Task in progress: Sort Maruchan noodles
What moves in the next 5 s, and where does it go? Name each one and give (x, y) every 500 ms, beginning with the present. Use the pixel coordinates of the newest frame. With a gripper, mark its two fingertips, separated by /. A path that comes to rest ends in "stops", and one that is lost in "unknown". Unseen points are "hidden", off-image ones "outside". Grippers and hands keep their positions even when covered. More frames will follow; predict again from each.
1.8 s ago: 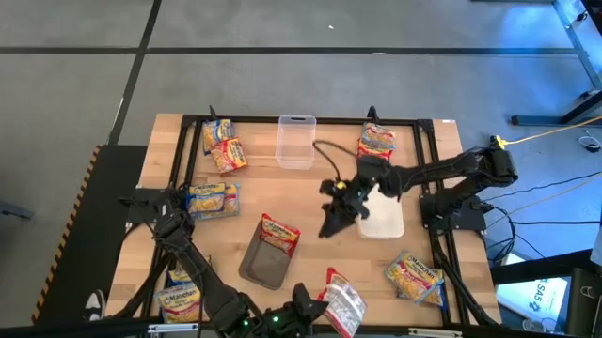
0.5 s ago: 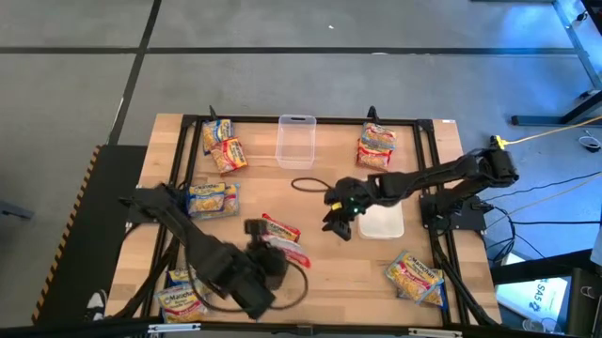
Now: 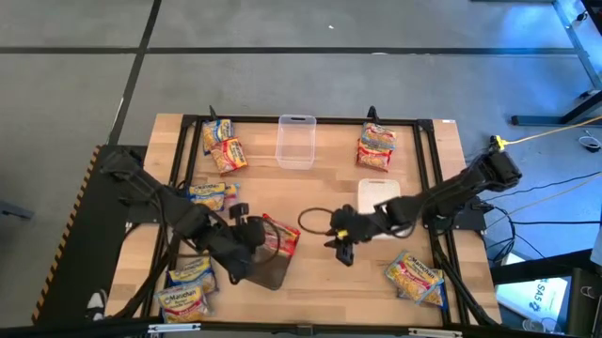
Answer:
gray plastic container: (268, 253) (268, 253) (275, 256) (287, 251) stops
red noodle packet: (279, 235) (279, 235) (284, 236) (291, 232) (292, 231) (292, 231) (292, 231) stops
red noodle packet: (277, 243) (277, 245) (282, 247) (289, 243) (291, 242) (291, 242) (291, 242) (290, 240) stops
robot's left gripper: (262, 241)/(263, 242) (266, 245)/(266, 246) (273, 246)/(273, 247) (281, 238)/(282, 240) (281, 232)/(284, 239) (273, 230)/(275, 238) (275, 234)/(276, 242) (289, 255)/(290, 263) (291, 236)/(294, 244) (285, 241)/(287, 250) (235, 170)/(240, 175)
robot's right gripper: (324, 245)/(326, 237) (326, 252)/(327, 243) (324, 255)/(326, 246) (325, 255)/(327, 246) (326, 255)/(327, 246) (324, 255)/(326, 247) (324, 255)/(326, 246) (324, 255)/(326, 246) (324, 255)/(326, 246) (325, 257)/(326, 248) (322, 242)/(323, 233)

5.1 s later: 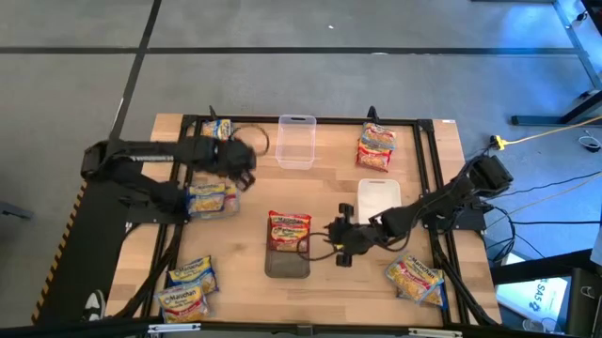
red noodle packet: hidden (229, 155) (229, 155) (229, 156) (229, 157) (230, 160) (244, 162) (259, 160) (273, 165) (283, 175) (289, 179)
robot's left gripper: (233, 164)/(239, 170) (233, 137)/(238, 142) (228, 139)/(233, 144) (231, 138)/(234, 142) (232, 138)/(236, 142) (233, 146)/(233, 147) (247, 146)/(247, 146) (251, 144)/(251, 144) (265, 157)/(265, 157) (276, 165)/(276, 165) (279, 175)/(279, 175)
robot's right gripper: (323, 238)/(324, 229) (331, 222)/(332, 213) (333, 220)/(336, 212) (331, 220)/(334, 212) (331, 220)/(334, 212) (331, 220)/(334, 212) (331, 217)/(334, 209) (330, 214)/(333, 206) (311, 202)/(316, 191) (298, 197)/(305, 179) (286, 192)/(292, 176)

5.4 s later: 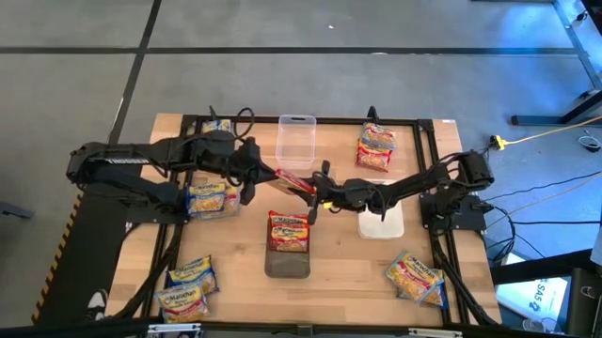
red noodle packet: (293, 184) (281, 221) (284, 240) (286, 243) (287, 245) stops
red noodle packet: (374, 154) (374, 154) (374, 154) (374, 154) (374, 154) (374, 154) (374, 154) (374, 154) (374, 154) (365, 155) (344, 170)
robot's left gripper: (279, 175)/(279, 177) (245, 175)/(246, 180) (246, 206)/(246, 211) (247, 209)/(247, 214) (248, 209)/(248, 214) (249, 209)/(249, 214) (250, 207)/(250, 212) (266, 209)/(266, 214) (271, 201)/(272, 207) stops
robot's right gripper: (288, 189)/(289, 184) (289, 226)/(289, 220) (290, 247)/(290, 242) (293, 252)/(293, 247) (293, 252)/(293, 246) (292, 248)/(293, 234) (295, 246)/(297, 231) (345, 187)/(352, 174) (365, 155)/(370, 151) (364, 154)/(365, 153) (338, 169)/(339, 168)

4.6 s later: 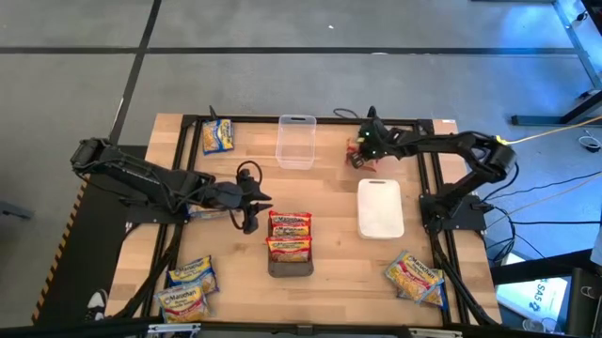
red noodle packet: (363, 155) (339, 174) (331, 204) (334, 238) (341, 264) (346, 270) (347, 284) (348, 303) stops
robot's left gripper: (272, 200)/(273, 206) (271, 205)/(272, 210) (270, 213)/(270, 219) (263, 245)/(262, 251) (276, 294)/(275, 300) (306, 331)/outside (328, 315)/(329, 322) stops
robot's right gripper: (358, 155)/(359, 154) (334, 173)/(334, 172) (328, 205)/(328, 203) (333, 241)/(333, 239) (345, 270)/(345, 268) (351, 288)/(351, 286) (355, 281)/(355, 279) (364, 308)/(364, 306) (375, 314)/(379, 304) (364, 317)/(373, 302) (357, 320)/(365, 306)

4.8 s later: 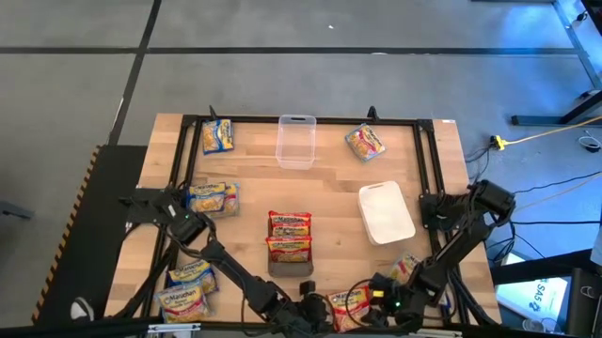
red noodle packet: (351, 308) (349, 302) (349, 303) (348, 307) (343, 319) (341, 324) (340, 326) (338, 326) (332, 323) (324, 313) (305, 280)
robot's left gripper: (329, 316)/(329, 323) (330, 314)/(331, 320) (332, 312)/(332, 319) (331, 318)/(331, 324) (325, 327)/(325, 334) (332, 316)/(333, 332) (332, 315)/(333, 332) (332, 315)/(333, 332) (330, 323)/(330, 333) (322, 320)/(322, 328) (295, 276)/(296, 284)
robot's right gripper: (360, 319)/(368, 304) (351, 315)/(359, 300) (345, 316)/(350, 300) (343, 314)/(345, 306) (346, 328)/(345, 320) (348, 329)/(347, 321) (341, 332)/(340, 324) (339, 336)/(338, 328) (332, 328)/(332, 319) outside/(344, 316) (360, 327)/(361, 304)

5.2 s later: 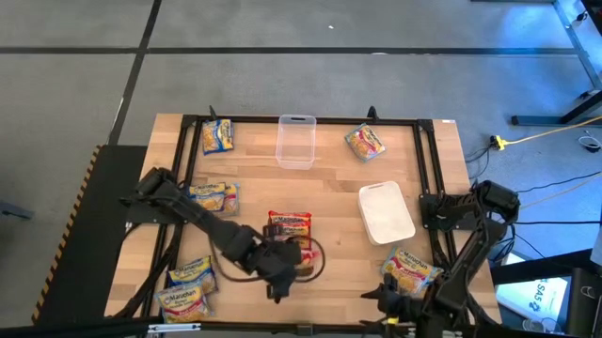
pale blue and pink noodle packet: (408, 271) (408, 271) (408, 271) (408, 271) (408, 271) (408, 270) (408, 269) (406, 269) (378, 278) (356, 285) (352, 286)
robot's left gripper: (290, 258)/(291, 266) (286, 256)/(286, 264) (285, 263)/(285, 270) (285, 255)/(286, 267) (281, 253)/(282, 265) (280, 281)/(282, 295) (292, 297)/(294, 310) (295, 297)/(297, 310) (303, 299)/(304, 312) (314, 313)/(315, 326) (343, 317)/(344, 330)
robot's right gripper: (360, 321)/(362, 299) (360, 317)/(363, 296) (360, 317)/(363, 296) (361, 319)/(363, 297) (358, 315)/(360, 294) (350, 289)/(354, 268) (397, 280)/(402, 269) (399, 275)/(399, 274) (366, 289)/(366, 289) (346, 301)/(346, 301) (376, 292)/(378, 283)

